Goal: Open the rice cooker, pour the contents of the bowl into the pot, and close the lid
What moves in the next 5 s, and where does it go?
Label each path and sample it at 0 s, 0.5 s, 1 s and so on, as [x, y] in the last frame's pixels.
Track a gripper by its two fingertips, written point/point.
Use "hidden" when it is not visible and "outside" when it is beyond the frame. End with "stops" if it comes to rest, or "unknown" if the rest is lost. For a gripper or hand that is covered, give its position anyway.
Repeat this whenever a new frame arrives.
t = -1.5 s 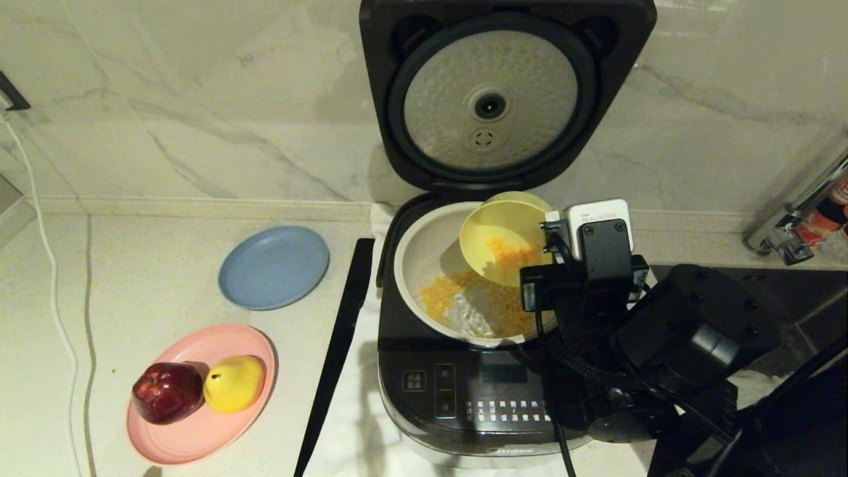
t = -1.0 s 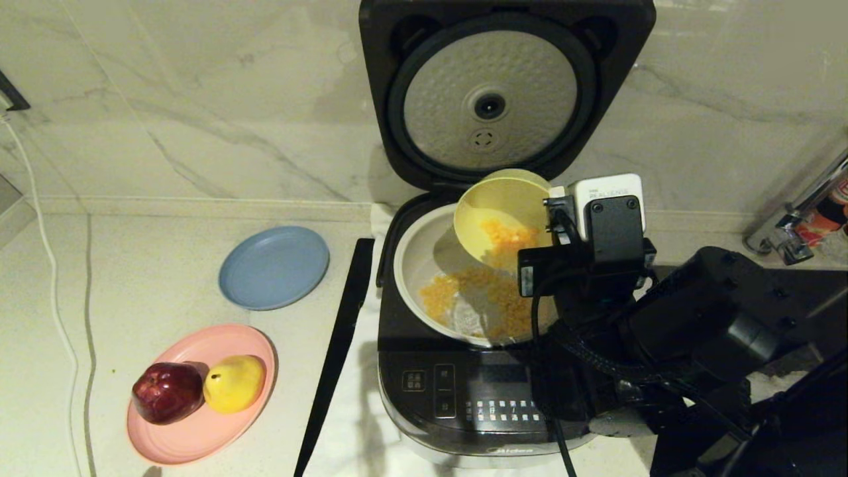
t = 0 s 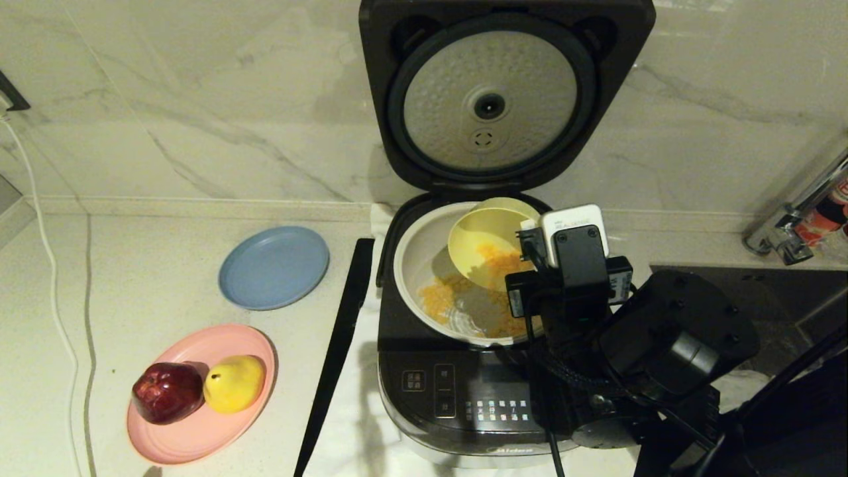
yellow bowl: [496, 244] [493, 252] [490, 261] [494, 254] [496, 248] [512, 233] [545, 200] [575, 218] [697, 281] [743, 390] [703, 418]
robot's right gripper: [540, 236]/[542, 236] [539, 243]/[541, 243] [531, 259]/[532, 259] [536, 241]/[538, 240] [539, 231]/[541, 231] [558, 219]/[559, 219] [587, 185]/[589, 185] [610, 201]/[612, 200] [722, 289]/[724, 290] [771, 410]/[773, 410] [725, 438]/[727, 439]

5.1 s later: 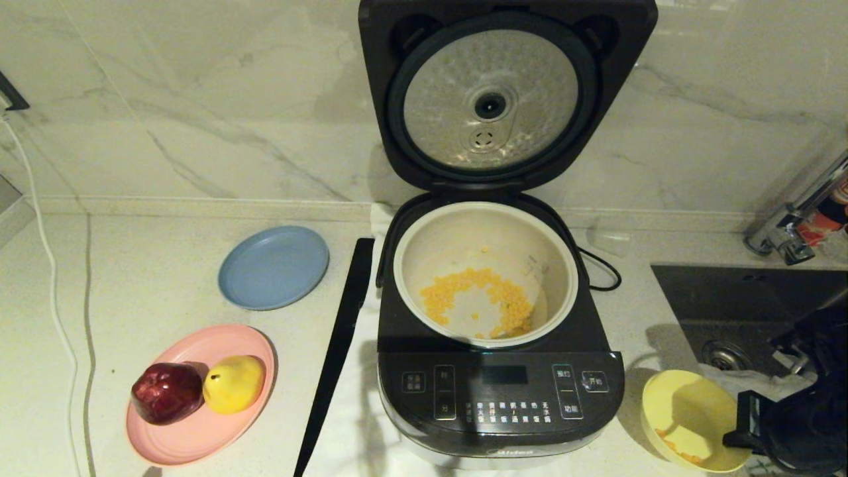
yellow bowl: [697, 421] [679, 409] [664, 399] [663, 398] [661, 396] hidden hidden hidden hidden [773, 468] [714, 454]
robot's right gripper: [721, 439]/[722, 439] [701, 436]/[702, 437] [679, 409]/[691, 418] [672, 366]/[713, 397] [750, 349]/[781, 372] [827, 343]/[829, 343] [838, 312]/[839, 313] [845, 293]/[847, 293] outside [831, 266]/[833, 266] [816, 259]/[818, 260]

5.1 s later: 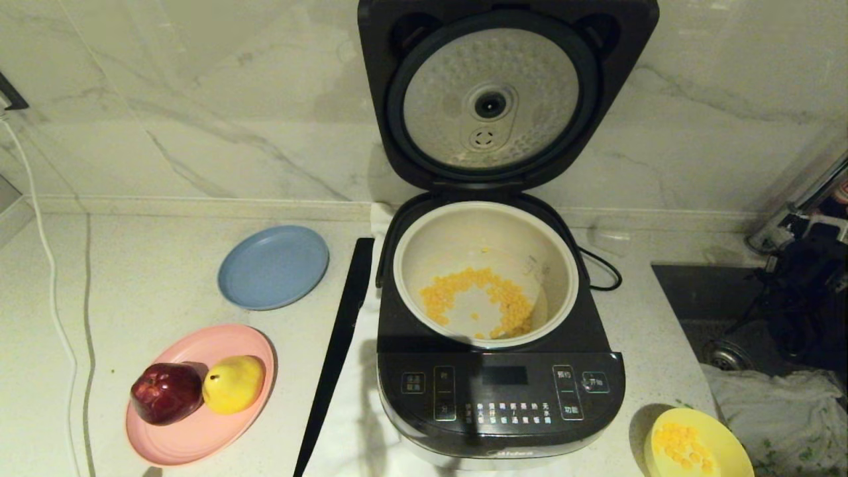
robot's right gripper: [813, 256]/[815, 256] [799, 238]/[800, 238] [789, 232]/[790, 232] [791, 228]/[793, 228] [745, 214]/[747, 215] [793, 207]/[795, 208] [829, 210]/[830, 210] [825, 114]/[827, 115] [706, 82]/[706, 83] [662, 44]/[662, 45] [624, 36]/[624, 37]

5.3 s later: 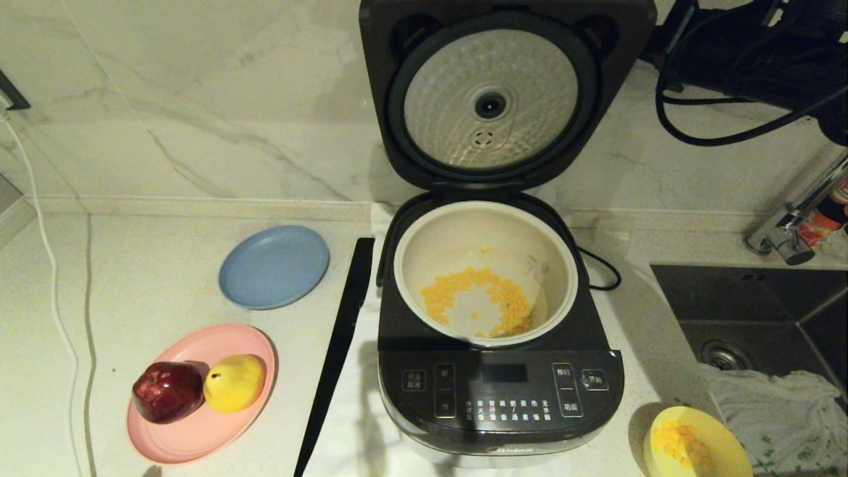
black rice cooker lid: [498, 89] [498, 89] [500, 92] [504, 104] [504, 177] [498, 258] [494, 270] stops
robot's right gripper: [606, 39]/[606, 39] [597, 46]/[597, 46] [602, 39]/[602, 40] [610, 67]/[609, 68] [585, 136]/[585, 137] [567, 273]/[568, 274] [566, 331]/[566, 332] [574, 327]/[574, 328] [633, 316]/[633, 316] [628, 399]/[629, 399] [606, 418]/[607, 417]

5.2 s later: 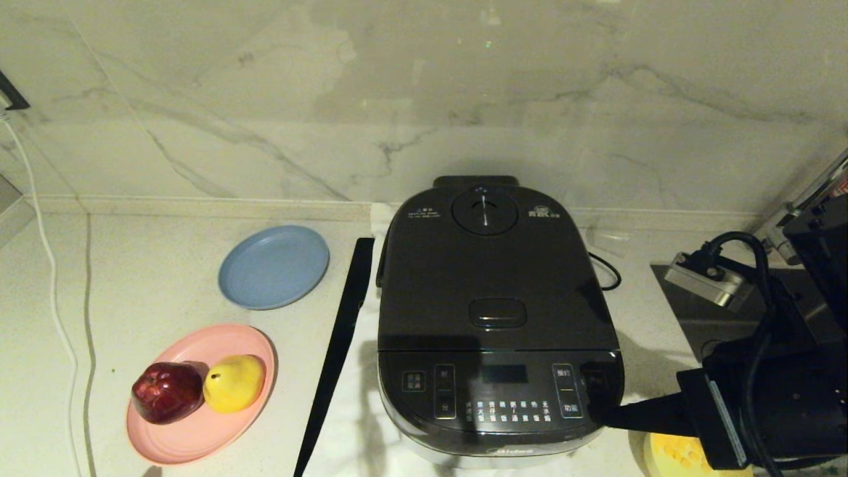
robot's right gripper: [600, 418]/[601, 418] [584, 406]/[585, 406] [574, 379]/[575, 379] [577, 368]/[578, 368] [584, 370]/[585, 370] [588, 381]/[589, 381] [589, 384]/[590, 384] [587, 383]/[588, 384] [591, 395]/[592, 395] [593, 398]/[594, 398] [635, 316]/[636, 316]

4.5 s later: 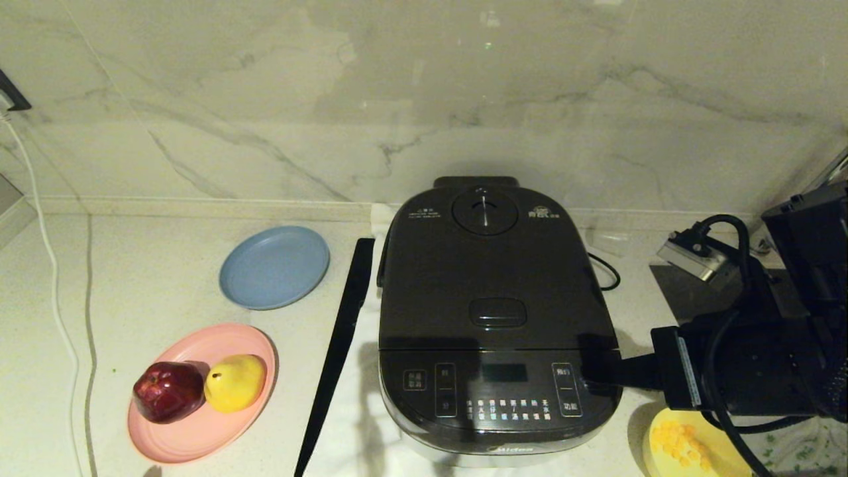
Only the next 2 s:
robot's right gripper: [594, 397]/[595, 397] [642, 308]/[643, 308] [792, 247]/[793, 247] [610, 115]/[610, 115] outside

